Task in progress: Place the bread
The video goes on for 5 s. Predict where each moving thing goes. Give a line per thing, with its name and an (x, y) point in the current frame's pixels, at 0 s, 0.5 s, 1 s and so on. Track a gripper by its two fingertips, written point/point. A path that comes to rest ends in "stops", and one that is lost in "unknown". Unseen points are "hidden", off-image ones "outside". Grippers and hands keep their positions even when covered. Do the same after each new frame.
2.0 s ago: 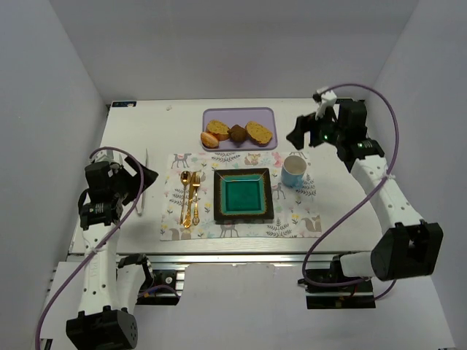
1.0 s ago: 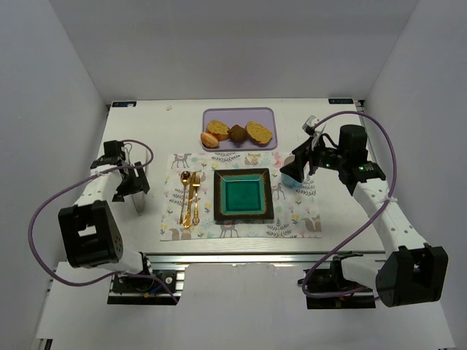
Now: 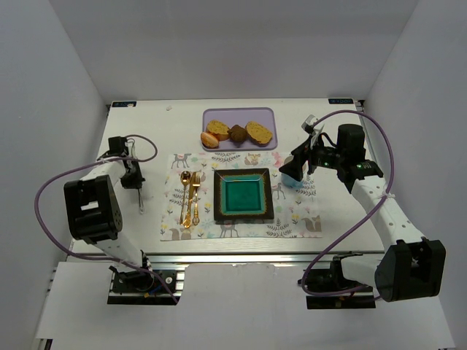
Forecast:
metal tongs: (137, 179) (171, 136) (193, 128) (193, 130) (193, 137) (196, 138) (197, 140) (200, 143) (201, 143) (199, 155) (214, 186)
orange bread roll: (209, 139) (209, 139) (209, 139) (209, 139) (209, 139) (210, 140) (210, 141) (210, 139) (210, 138) (218, 142) (236, 179)
robot's left gripper: (139, 186)/(139, 186) (172, 146)/(178, 142) (190, 138)/(197, 132) (190, 139)/(198, 133) (190, 147)/(198, 141) (193, 146)/(201, 139) (195, 147)/(203, 140) (200, 150)/(204, 147) (202, 146)/(204, 144) (201, 161)/(203, 159) (212, 193)/(215, 192)

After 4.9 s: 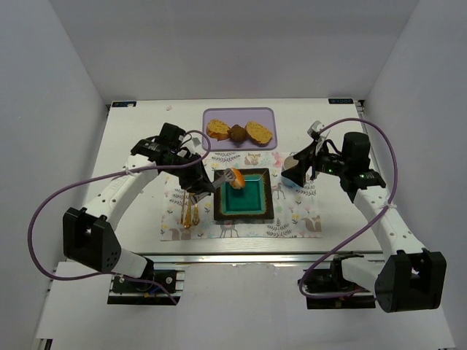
metal tongs: (214, 186) (212, 186) (207, 162) (215, 147) (217, 138) (217, 141) (218, 143) (219, 143) (217, 148) (217, 183) (220, 193)
orange bread roll: (236, 178) (236, 187) stops
dark brown pastry: (237, 133) (237, 133) (237, 133) (237, 133) (237, 133) (237, 133) (237, 134) (237, 134) (239, 135) (250, 172) (253, 185)
robot's left gripper: (212, 192)/(214, 191) (208, 195)/(216, 192) (204, 171)/(211, 168) (213, 153)/(220, 148) (216, 146)/(221, 139) (216, 148)/(221, 141) (216, 150)/(222, 142) (219, 148)/(222, 144) (217, 144)/(219, 141) (215, 189)/(218, 186) (215, 201)/(221, 197)

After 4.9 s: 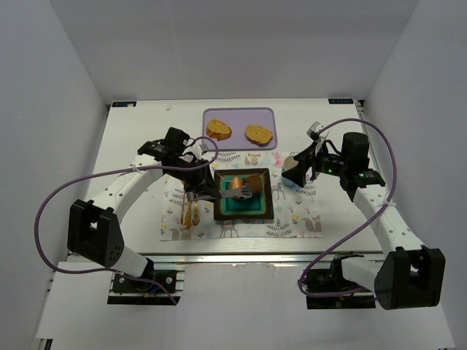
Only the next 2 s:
metal tongs: (220, 193) (220, 192) (189, 170) (144, 173) (140, 176)
robot's left gripper: (216, 200)/(221, 197) (215, 199)/(222, 196) (192, 176)/(194, 175) (144, 185)/(147, 184) (125, 192)/(145, 185)

